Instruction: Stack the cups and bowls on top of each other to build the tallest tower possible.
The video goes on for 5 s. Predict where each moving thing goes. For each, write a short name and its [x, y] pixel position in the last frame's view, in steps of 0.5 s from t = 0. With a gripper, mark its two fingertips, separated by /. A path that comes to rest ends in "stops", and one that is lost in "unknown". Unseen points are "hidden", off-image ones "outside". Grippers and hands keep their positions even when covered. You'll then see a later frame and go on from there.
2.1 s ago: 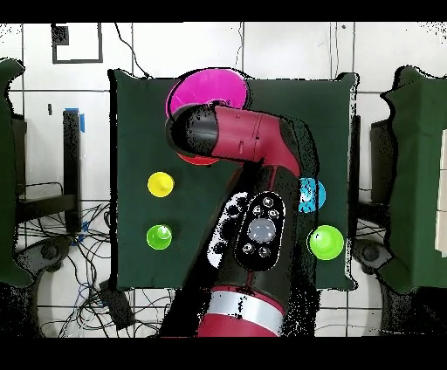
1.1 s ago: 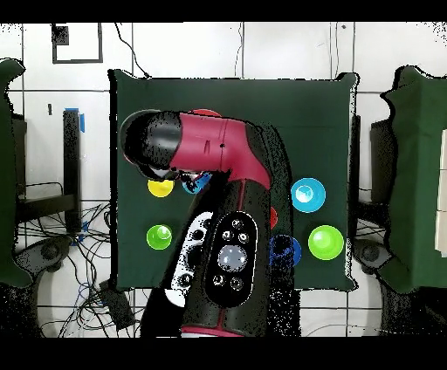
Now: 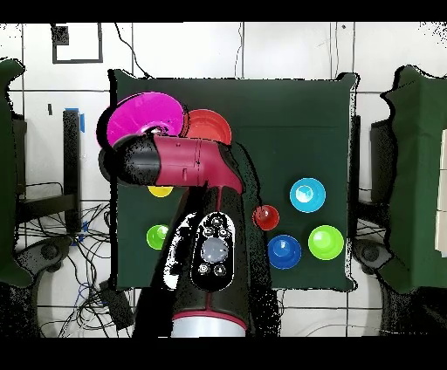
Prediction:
large pink bowl: [145, 126] [145, 132] [166, 133] [172, 139] [160, 144] [163, 140] [166, 140] [171, 140] [183, 139] [188, 143] [186, 146]
gripper: [177, 144]/[177, 144] [175, 151]/[175, 151] [195, 153]/[195, 153] [201, 157]/[201, 157] [190, 160]/[190, 160] [194, 156]/[194, 156] [196, 157]/[196, 157] [200, 157]/[200, 157] [212, 157]/[212, 157] [218, 159]/[218, 159] [215, 162]/[215, 162]

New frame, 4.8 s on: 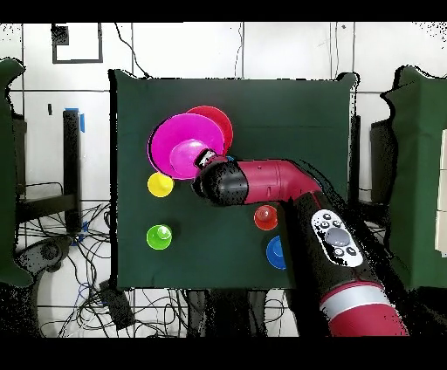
large pink bowl: [186, 147] [186, 145] [189, 146] [189, 146] [189, 146] [190, 146] [193, 141] [199, 135] [202, 133] stops
gripper: [217, 161]/[217, 161] [214, 163]/[214, 163] [216, 163]/[216, 163] [217, 162]/[217, 162] [218, 162]/[218, 162] [218, 162]/[218, 162] [218, 162]/[219, 162] [213, 159]/[225, 167] [212, 159]/[224, 167] [214, 158]/[226, 166] [209, 157]/[222, 165]

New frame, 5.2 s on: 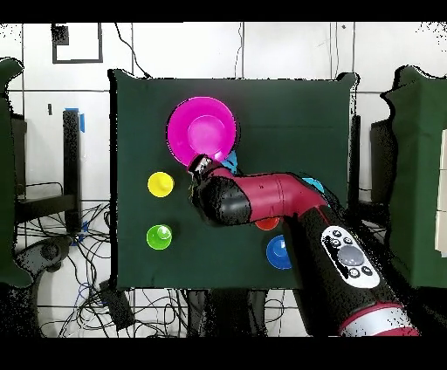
gripper: [204, 157]/[216, 164] [198, 159]/[210, 167] [195, 164]/[206, 172] [232, 173]/[245, 179] [256, 158]/[271, 161] [251, 132]/[265, 131] [260, 125]/[275, 124] [265, 127]/[279, 128] [267, 134]/[280, 139] [265, 145]/[278, 149] [262, 144]/[276, 149]

